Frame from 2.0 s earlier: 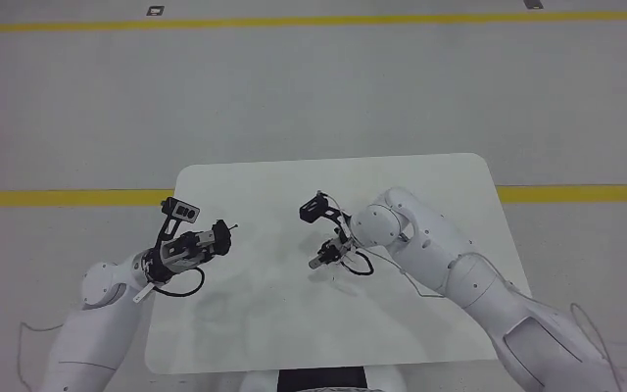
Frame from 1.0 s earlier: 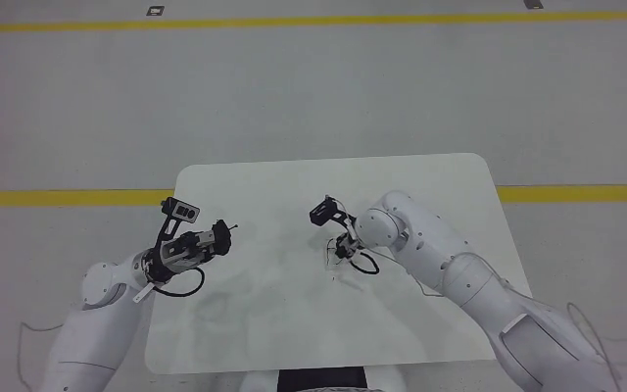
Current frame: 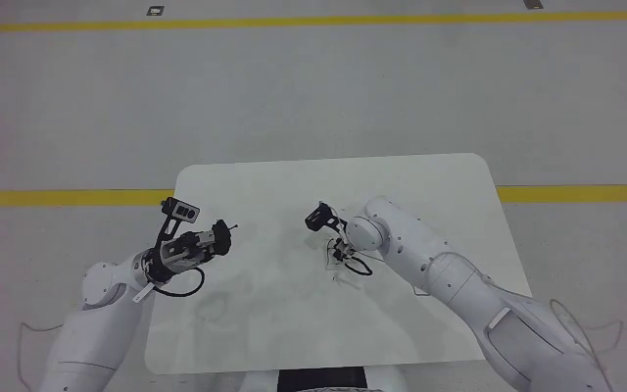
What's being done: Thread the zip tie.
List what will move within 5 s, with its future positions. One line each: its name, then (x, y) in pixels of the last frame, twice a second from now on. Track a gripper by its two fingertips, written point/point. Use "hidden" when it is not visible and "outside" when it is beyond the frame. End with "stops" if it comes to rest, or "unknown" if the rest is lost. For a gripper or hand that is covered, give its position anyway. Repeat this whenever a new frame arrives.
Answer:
black zip tie: (336, 254) (336, 254) (332, 255) (332, 231) (332, 211) (325, 200) (308, 186) (298, 181) stops
black zip tie: (219, 233) (219, 233) (219, 233) (219, 233) (219, 233) (227, 236) (245, 236) (256, 230) (259, 221) (263, 218) (266, 220)
robot's left gripper: (230, 231)/(230, 231) (230, 231)/(230, 231) (230, 231)/(230, 231) (230, 231)/(230, 231) (230, 231)/(230, 231) (231, 231)/(230, 231) (260, 235)/(260, 235) (265, 229)/(264, 229) (270, 219)/(270, 218) (272, 211)/(272, 210) (272, 211)/(272, 210)
robot's right gripper: (337, 255)/(343, 249) (340, 254)/(340, 253) (337, 249)/(338, 249) (328, 227)/(328, 227) (331, 206)/(331, 206) (330, 206)/(330, 206) (306, 170)/(307, 170) (300, 175)/(300, 174) (301, 169)/(301, 169) (295, 176)/(295, 176) (295, 176)/(295, 176)

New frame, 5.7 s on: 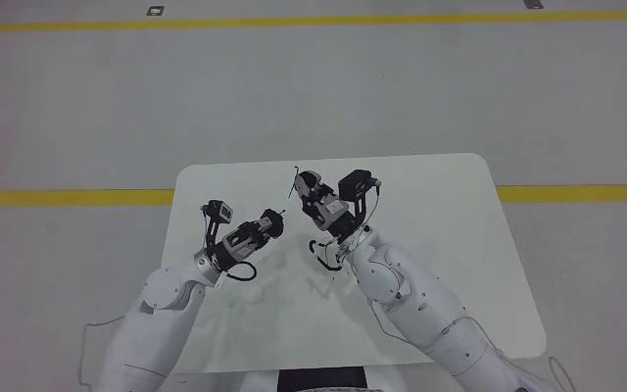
black zip tie: (294, 181) (294, 181) (293, 183) (291, 186) (292, 189) (291, 191) (290, 194) (290, 197) (289, 200) (287, 198) (272, 194)
black zip tie: (270, 221) (272, 216) (273, 214) (273, 214) (273, 214) (273, 214) (274, 214) (275, 214) (275, 213) (274, 211) (260, 209)
robot's left gripper: (281, 215)/(281, 215) (281, 211)/(281, 210) (284, 207)/(284, 207) (284, 207)/(284, 207) (284, 207)/(284, 207) (284, 207)/(284, 207) (284, 207)/(284, 207) (287, 207)/(287, 207) (285, 205)/(284, 205) (284, 204)/(284, 204) (271, 205)/(271, 205)
robot's right gripper: (295, 176)/(295, 176) (295, 176)/(295, 176) (295, 176)/(295, 176) (291, 181)/(291, 180) (292, 181)/(292, 181) (293, 181)/(293, 181) (290, 188)/(291, 188) (291, 190)/(291, 190) (288, 193)/(289, 193) (282, 198)/(306, 181) (293, 204)/(341, 171)

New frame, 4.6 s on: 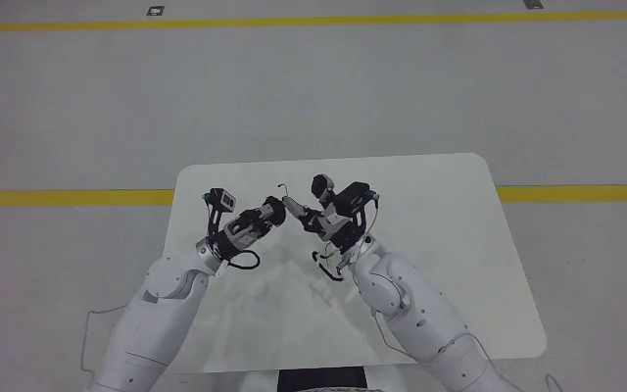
black zip tie: (287, 198) (268, 193) (254, 185) (254, 188) (251, 185) (253, 180) (258, 178) (263, 178) stops
black zip tie: (273, 211) (257, 208) (244, 203) (247, 208) (245, 206) (247, 201) (253, 198) (258, 200) stops
robot's left gripper: (283, 203)/(283, 202) (267, 204)/(266, 204) (259, 199)/(258, 199) (258, 206)/(257, 205) (251, 197)/(250, 197) (254, 194)/(254, 194) (260, 192)/(260, 192) (266, 193)/(266, 193) stops
robot's right gripper: (282, 201)/(316, 178) (296, 202)/(345, 169) (296, 205)/(345, 169) (285, 220)/(330, 174) (283, 220)/(329, 175) (282, 218)/(329, 170) (275, 220)/(321, 168) (275, 210)/(313, 168) (273, 208)/(295, 182) (272, 202)/(283, 188) (271, 197)/(278, 188)

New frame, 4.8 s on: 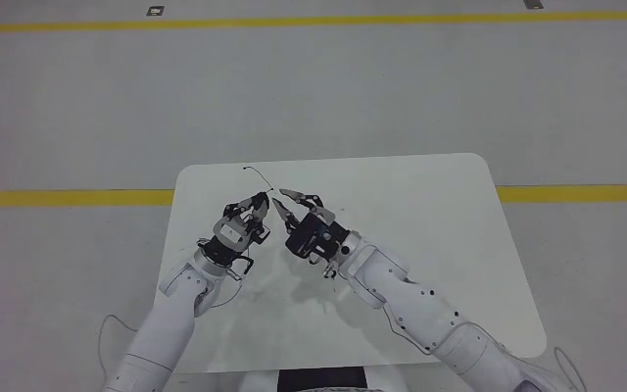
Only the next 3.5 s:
black zip tie: (264, 178) (264, 178) (271, 182) (279, 186) (286, 189) (281, 196) (277, 202) (272, 209)
robot's right gripper: (272, 199)/(280, 188) (271, 194)/(274, 190) (280, 191)/(280, 190) (293, 190)/(293, 190) (303, 189)/(303, 188) (312, 186)/(312, 186) (319, 187)/(332, 175) (314, 208)/(365, 164)

